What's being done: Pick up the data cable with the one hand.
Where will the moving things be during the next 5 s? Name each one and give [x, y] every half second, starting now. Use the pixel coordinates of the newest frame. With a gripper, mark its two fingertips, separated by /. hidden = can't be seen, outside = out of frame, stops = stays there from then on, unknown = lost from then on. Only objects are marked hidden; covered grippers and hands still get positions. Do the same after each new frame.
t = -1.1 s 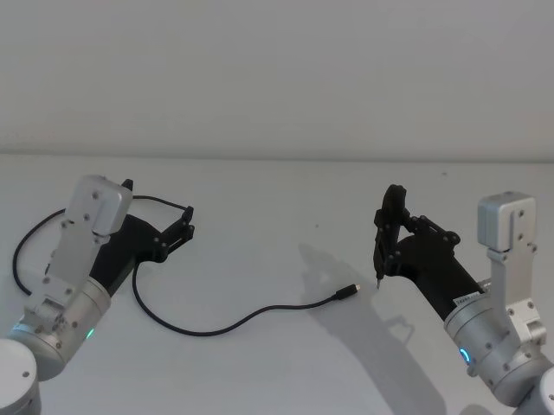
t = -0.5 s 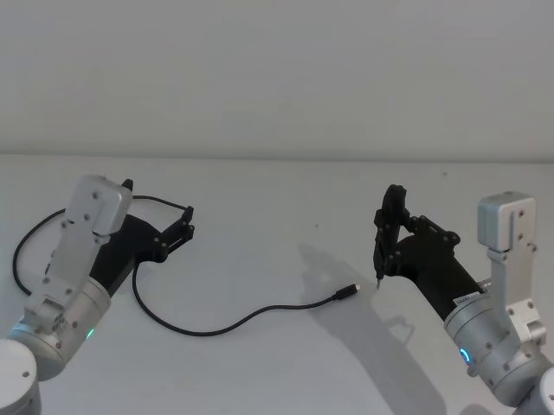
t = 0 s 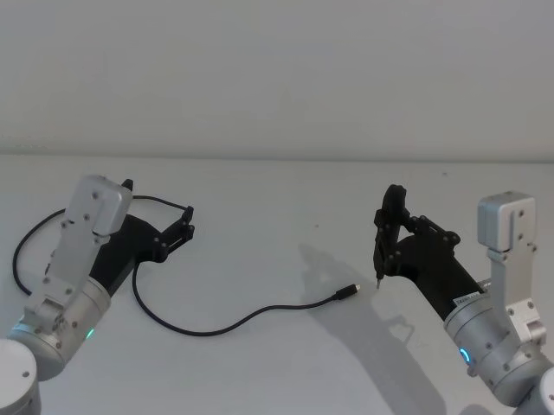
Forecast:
robot's left gripper: [130, 180]/[187, 208] [141, 181]/[196, 211] [173, 187]/[222, 225] [210, 209]/[248, 256] [227, 231]/[260, 277] [241, 249]/[274, 291] [252, 265]/[282, 308] [254, 271]/[281, 316] [253, 274]/[280, 318] [259, 283]/[275, 309] [262, 293]/[266, 299]

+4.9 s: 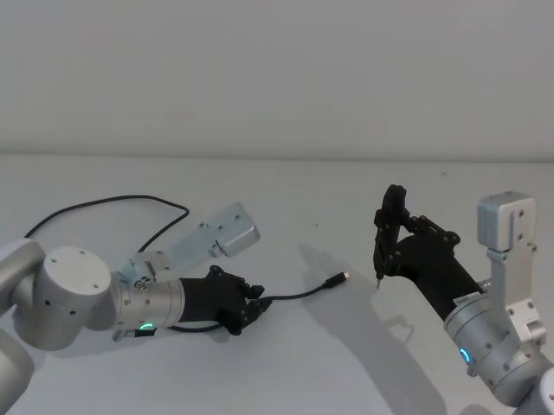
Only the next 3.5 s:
black data cable: [151, 266] [151, 264] [158, 260] [165, 254] [168, 253] stops
black screwdriver: [388, 230] [390, 223] [399, 199] [408, 172] [414, 160] [415, 155] stops
robot's left gripper: [262, 292]/[268, 301] [265, 294]/[267, 297] [281, 275]/[283, 279] [292, 261]/[293, 264] [295, 256]/[296, 260] stops
robot's right gripper: [376, 225]/[391, 220] [377, 223]/[393, 218] [387, 190]/[403, 184] [400, 164]/[417, 159] [405, 151]/[423, 146] stops

